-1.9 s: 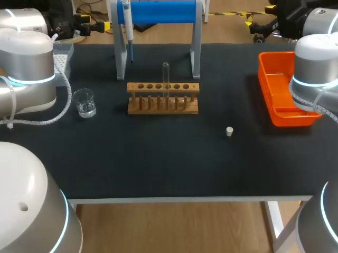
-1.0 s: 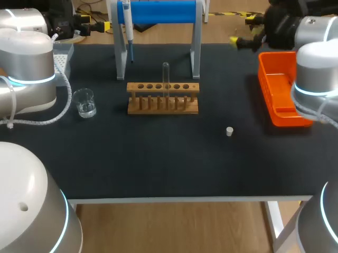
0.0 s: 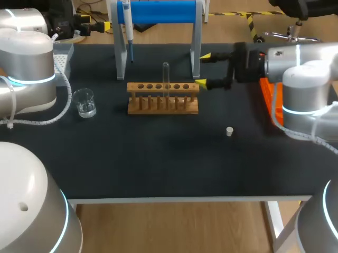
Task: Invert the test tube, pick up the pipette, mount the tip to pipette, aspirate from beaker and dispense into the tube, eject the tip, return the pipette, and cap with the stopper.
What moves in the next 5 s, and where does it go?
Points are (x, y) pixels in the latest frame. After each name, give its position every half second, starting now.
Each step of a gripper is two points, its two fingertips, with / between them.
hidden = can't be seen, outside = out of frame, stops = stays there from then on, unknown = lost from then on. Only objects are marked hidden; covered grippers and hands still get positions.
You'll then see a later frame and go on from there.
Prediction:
robot's left gripper: (91, 18)/(108, 24) (92, 18)/(109, 24) (114, 36)/(130, 46) (129, 60)/(144, 74) (132, 72)/(148, 87) stops
robot's right gripper: (195, 81)/(198, 61) (192, 83)/(196, 63) (192, 83)/(196, 64) (192, 83)/(196, 64) (192, 83)/(196, 64) (193, 83)/(197, 64) (190, 82)/(194, 62) (175, 78)/(175, 58) (167, 78)/(165, 60) (162, 80)/(159, 63) (160, 79)/(158, 66)

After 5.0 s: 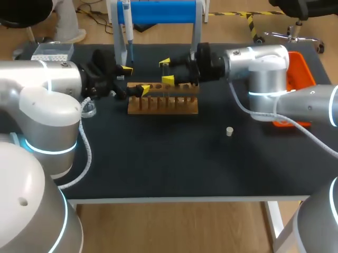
clear glass test tube: (166, 85) (166, 84) (166, 83) (166, 80) (166, 76) (166, 73) (169, 70) (175, 69) (178, 69) (181, 69) (184, 70)
robot's right gripper: (160, 79)/(158, 66) (159, 75)/(158, 71) (159, 73)/(158, 69) (159, 70)/(159, 66) (158, 65)/(158, 61) (159, 61)/(158, 57) (160, 56)/(160, 53) (170, 54)/(169, 50) (170, 54)/(169, 51) (171, 49)/(171, 49) (172, 49)/(172, 51)

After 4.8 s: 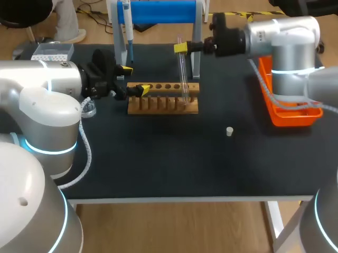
clear glass test tube: (183, 70) (187, 71) (191, 71) (194, 71) stops
robot's left gripper: (133, 71)/(148, 86) (133, 71)/(148, 86) (133, 71)/(148, 86) (133, 71)/(148, 86) (133, 71)/(148, 86) (133, 71)/(148, 86) (133, 71)/(148, 86) (142, 64)/(154, 85) (148, 60)/(153, 89) (147, 57)/(152, 87) (155, 62)/(159, 91)
robot's right gripper: (172, 49)/(172, 50) (171, 49)/(172, 52) (178, 53)/(177, 58) (180, 53)/(179, 58) stops

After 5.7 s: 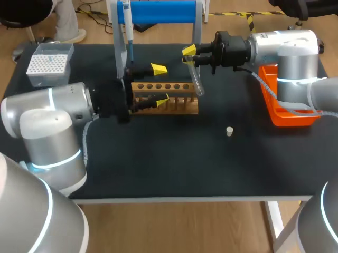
robot's left gripper: (167, 72)/(168, 96) (178, 75)/(176, 98) (197, 79)/(193, 102) (210, 80)/(205, 103) (212, 79)/(208, 102) (211, 76)/(206, 98) (211, 79)/(208, 97) (210, 86)/(209, 92) stops
robot's right gripper: (181, 54)/(180, 59) (181, 54)/(180, 59) (181, 54)/(180, 59) (181, 54)/(180, 59) (181, 54)/(180, 59) (181, 54)/(180, 59) (181, 54)/(180, 59) (181, 54)/(180, 59) (181, 53)/(180, 59) (181, 44)/(180, 67) (193, 46)/(192, 62)

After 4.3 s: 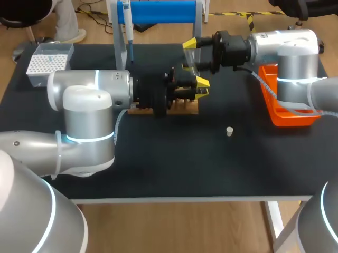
clear glass test tube: (194, 70) (194, 70) (194, 70) (194, 70) (194, 70) (194, 70) (194, 70) (194, 70) (194, 70) (190, 67) (182, 63)
robot's left gripper: (210, 87)/(208, 92) (210, 87)/(208, 92) (210, 87)/(208, 92) (210, 87)/(208, 92) (210, 87)/(208, 92) (210, 87)/(209, 92) (210, 87)/(208, 92) (210, 87)/(208, 92) (210, 87)/(208, 92) (209, 86)/(208, 91) (197, 67)/(197, 74)
robot's right gripper: (181, 47)/(180, 65) (185, 45)/(184, 65) (200, 46)/(199, 57) (200, 54)/(201, 61) (202, 71)/(205, 64) (202, 85)/(204, 72) (204, 88)/(204, 72) (207, 89)/(207, 73) stops

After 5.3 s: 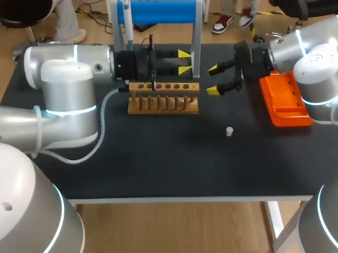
robot's left gripper: (192, 58)/(192, 66) (190, 51)/(190, 58) (187, 48)/(187, 55) (187, 47)/(187, 54) (182, 38)/(182, 44) (180, 36)/(180, 42) stops
robot's right gripper: (206, 91)/(207, 75) (206, 91)/(207, 75) (206, 91)/(207, 75) (206, 91)/(207, 75) (206, 92)/(207, 75) (206, 92)/(207, 75) (205, 92)/(207, 76) (196, 101)/(201, 84) (191, 104)/(197, 87) stops

